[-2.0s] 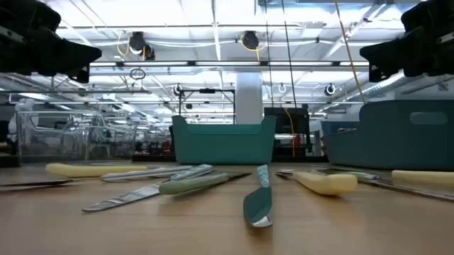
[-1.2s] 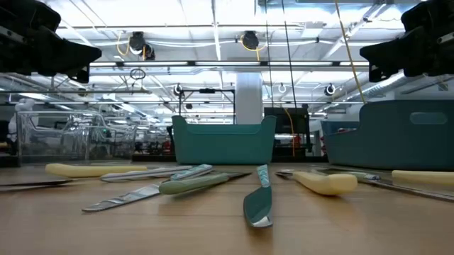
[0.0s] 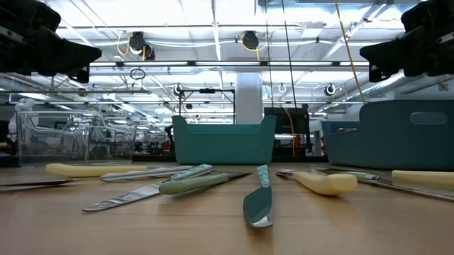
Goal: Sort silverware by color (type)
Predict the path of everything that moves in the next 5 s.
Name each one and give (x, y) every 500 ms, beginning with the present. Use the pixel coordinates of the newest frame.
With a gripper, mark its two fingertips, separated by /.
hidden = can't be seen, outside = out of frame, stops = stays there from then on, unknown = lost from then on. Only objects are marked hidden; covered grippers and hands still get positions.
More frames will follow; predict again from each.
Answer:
robot's right gripper: (365, 55)/(364, 55) (365, 55)/(364, 55) (365, 55)/(364, 56) (365, 55)/(364, 55) outside outside (353, 3)/(353, 3) (386, 60)/(386, 60) (420, 115)/(415, 120) (433, 161)/(414, 157) (433, 193)/(422, 185)

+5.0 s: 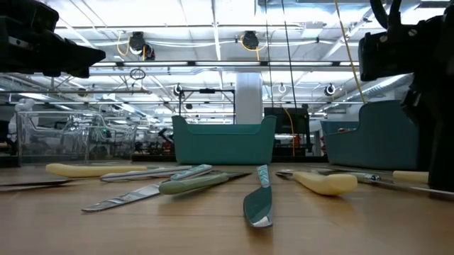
yellow-handled knife: (398, 175) (397, 176) (385, 135) (346, 32) (298, 25) (270, 16) (266, 8) (254, 6) (251, 4) stops
robot's left gripper: (105, 56)/(103, 55) (105, 55)/(104, 55) (109, 52)/(108, 52) (112, 39)/(111, 38) (112, 39)/(112, 38) (116, 38)/(114, 35) (133, 33)/(128, 24) (178, 33)/(172, 17) (235, 25)/(239, 2) (255, 36)/(262, 14) (257, 26)/(261, 15)
robot's right gripper: (433, 193)/(422, 185) (425, 190)/(423, 188) (388, 134)/(386, 134) (324, 23)/(323, 25) (284, 22)/(284, 24) (265, 15)/(265, 18) outside outside outside stops

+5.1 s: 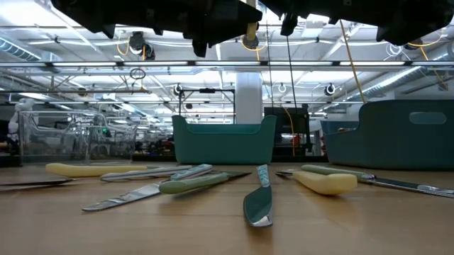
yellow-handled knife: (251, 3) (242, 5) (232, 8) (222, 10) (212, 11) (200, 14) (192, 21) (193, 26) (195, 32) (196, 46) (196, 65)
robot's left gripper: (258, 25)/(260, 17) (255, 36)/(257, 31) (237, 41)/(238, 36) (219, 48)/(221, 44) (213, 55)/(214, 51) (196, 47)/(196, 44) (188, 57)/(188, 55) (183, 65)/(184, 64) (180, 75)/(181, 74) (187, 58)/(188, 58) (180, 89)/(179, 91)
robot's right gripper: outside outside (244, 7)/(247, 19) (264, 18)/(266, 29) (271, 23)/(272, 34) (273, 31)/(274, 41) (274, 34)/(275, 44) (274, 35)/(275, 44) (275, 35)/(276, 45) (277, 43)/(278, 52) (281, 45)/(281, 55)

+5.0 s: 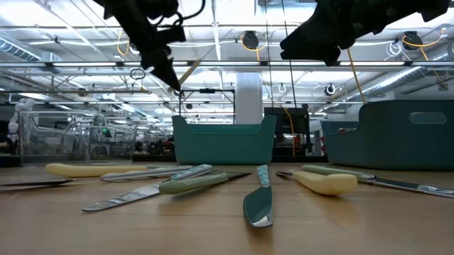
yellow-handled knife: (196, 65) (200, 87) (212, 88) (220, 81) (228, 110) hidden hidden hidden hidden hidden hidden
robot's left gripper: (180, 89)/(179, 91) (181, 109)/(179, 111) (187, 108)/(186, 110) (203, 93)/(203, 94) (202, 131)/(201, 134) (212, 126)/(212, 129) (217, 103)/(217, 103) (200, 102)/(195, 96) (179, 108)/(171, 104) (174, 93)/(168, 97) (134, 96)/(127, 98)
robot's right gripper: (281, 45)/(281, 55) (280, 46)/(281, 55) (280, 47)/(281, 55) (281, 47)/(281, 56) (289, 64)/(289, 71) (292, 55)/(291, 65) (300, 52)/(297, 62) (311, 63)/(306, 72) (323, 80)/(319, 89) (342, 71)/(334, 83) (357, 51)/(345, 68)

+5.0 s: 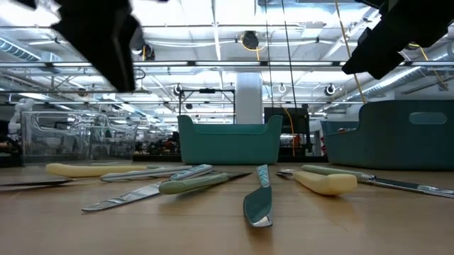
yellow-handled knife: (131, 171) (131, 171) (131, 171) (131, 171) (137, 168) (146, 163) (181, 111) (206, 71) (211, 63) (213, 58) (214, 56)
robot's left gripper: (134, 96)/(127, 98) (100, 138)/(93, 145) (87, 156)/(81, 158) (82, 172)/(78, 174) (79, 176)/(76, 177) (83, 168)/(77, 171) (128, 102)/(124, 104) (163, 63)/(162, 66) (169, 66)/(169, 68) (175, 70)/(175, 70) (175, 68)/(176, 67)
robot's right gripper: (357, 51)/(345, 68) (360, 50)/(346, 68) (364, 68)/(349, 84) (363, 69)/(348, 84) (363, 69)/(348, 84) (340, 80)/(327, 88) (321, 90)/(312, 94) (335, 102)/(324, 107) (353, 111)/(341, 116) (325, 104)/(318, 104) (302, 88)/(300, 88)

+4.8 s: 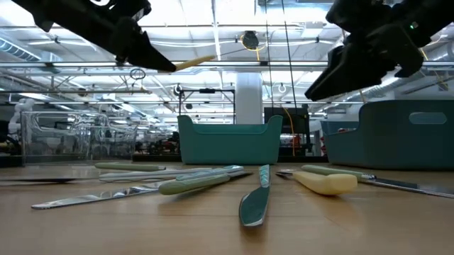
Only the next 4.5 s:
yellow-handled knife: (214, 57) (214, 55) (217, 67) (219, 80) (228, 112) (227, 129) hidden hidden hidden hidden
robot's left gripper: (176, 69)/(176, 69) (176, 67)/(176, 67) (179, 70)/(181, 71) (189, 76)/(190, 77) (207, 108)/(208, 109) (212, 124)/(212, 125) (207, 127)/(207, 129) (205, 111)/(205, 110) (182, 88)/(176, 76) (169, 78)/(157, 71)
robot's right gripper: (309, 95)/(306, 94) (302, 89)/(299, 88) (305, 94)/(302, 93) (311, 101)/(306, 98) (328, 104)/(321, 102) (348, 113)/(340, 112) (349, 113)/(341, 113) (347, 113)/(339, 112) (324, 91)/(319, 94) (314, 64)/(309, 73)

